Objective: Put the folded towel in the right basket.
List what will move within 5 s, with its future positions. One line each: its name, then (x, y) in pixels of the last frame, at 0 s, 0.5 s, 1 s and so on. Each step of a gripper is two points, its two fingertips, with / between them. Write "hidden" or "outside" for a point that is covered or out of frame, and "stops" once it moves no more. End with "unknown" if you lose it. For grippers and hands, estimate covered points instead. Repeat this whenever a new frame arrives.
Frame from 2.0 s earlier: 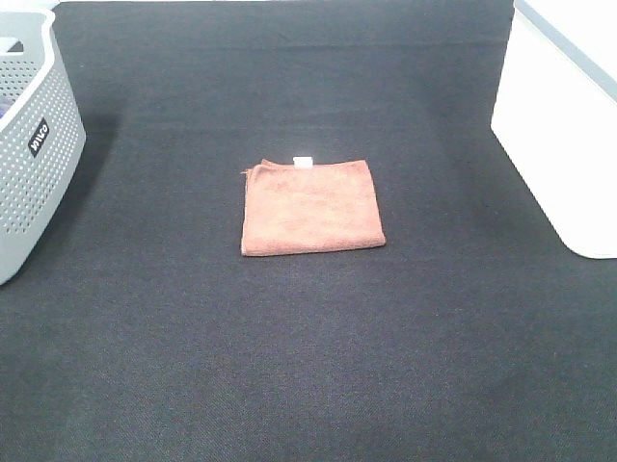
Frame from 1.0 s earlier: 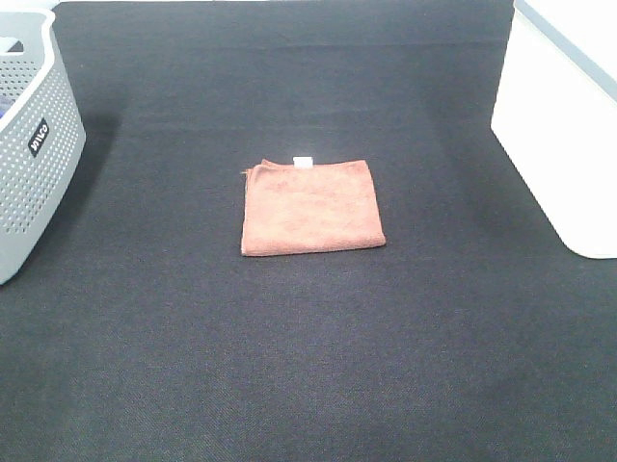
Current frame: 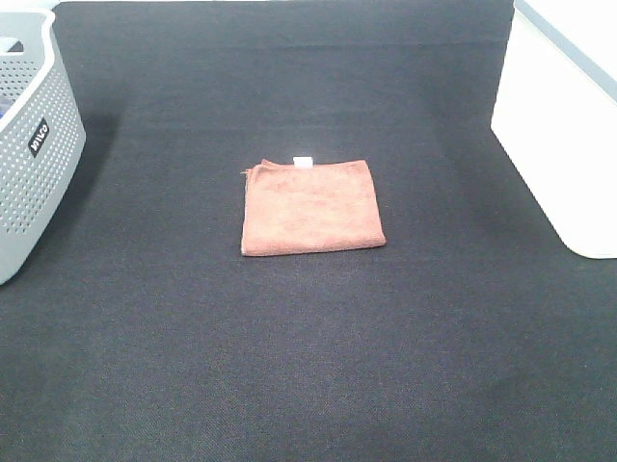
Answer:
black robot gripper: outside outside outside outside outside outside (432, 106)/(489, 115) (398, 145)/(448, 156) (367, 188)/(409, 199) (353, 207)/(389, 216) (347, 207)/(372, 206)

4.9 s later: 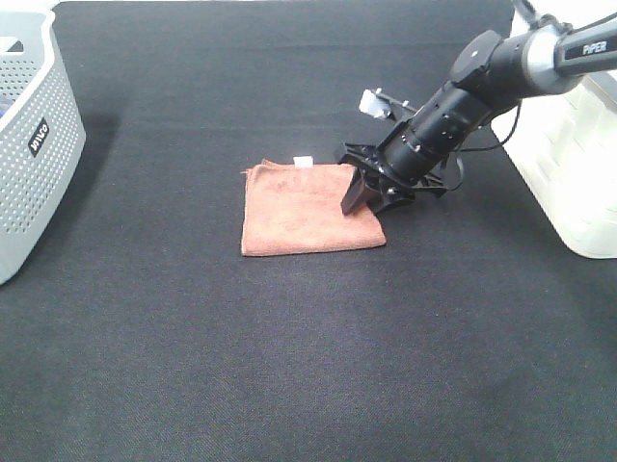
folded orange towel: (310, 209) (333, 187) (356, 165) (432, 67) (539, 21) (610, 50) hidden hidden hidden hidden hidden
black robot gripper: (345, 213)/(371, 212) (360, 169)/(377, 168) (375, 125)/(382, 123) outside outside outside outside outside outside outside outside

